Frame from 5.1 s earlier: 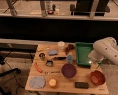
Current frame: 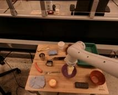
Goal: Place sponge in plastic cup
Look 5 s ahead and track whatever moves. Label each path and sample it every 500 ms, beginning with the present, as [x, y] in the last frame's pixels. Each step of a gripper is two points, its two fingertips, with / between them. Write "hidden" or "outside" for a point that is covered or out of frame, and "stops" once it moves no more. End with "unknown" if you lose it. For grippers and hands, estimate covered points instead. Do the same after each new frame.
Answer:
robot's right gripper: [69, 72]/[64, 60] [66, 71]/[61, 59] [64, 70]/[58, 58] [62, 67]/[56, 56] [61, 65]/[55, 54] [61, 64]/[55, 54] [62, 62]/[56, 53] [63, 62]/[57, 53] [63, 61]/[57, 53] [61, 59]/[55, 51] [59, 54]/[53, 46]

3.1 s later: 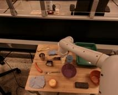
robot's right gripper: [62, 62]/[56, 53] [63, 62]/[57, 53] [63, 61]/[57, 53] [61, 58]/[54, 49] [59, 54]/[52, 45] [56, 54]/[50, 46] [55, 54]/[49, 46] [55, 54]/[48, 47] [55, 55]/[49, 48] [55, 55]/[49, 49] [53, 54]/[51, 51]

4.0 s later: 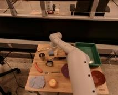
blue sponge: [53, 53] [53, 53] [53, 53] [53, 53] [52, 50] [52, 50] [52, 48] [55, 47] [59, 49] [63, 51] [65, 53]
robot's right gripper: [55, 55]/[49, 48] [55, 55]/[49, 49] [53, 54]/[51, 51] [52, 53]/[51, 51] [52, 50]/[51, 49] [51, 50]/[50, 49] [52, 49]/[51, 48] [55, 47]/[54, 47] [59, 48]/[58, 48] [62, 50]/[62, 50] [65, 52]/[65, 52]

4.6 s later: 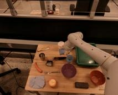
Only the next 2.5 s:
blue sponge: [64, 51] [66, 53] [68, 54] [69, 55] [70, 55] [71, 56]
robot's right gripper: [63, 51]/[63, 50] [66, 53]/[66, 52] [67, 54]/[67, 53] [69, 55]/[67, 53] [72, 58]/[67, 50] [72, 58]/[68, 50]

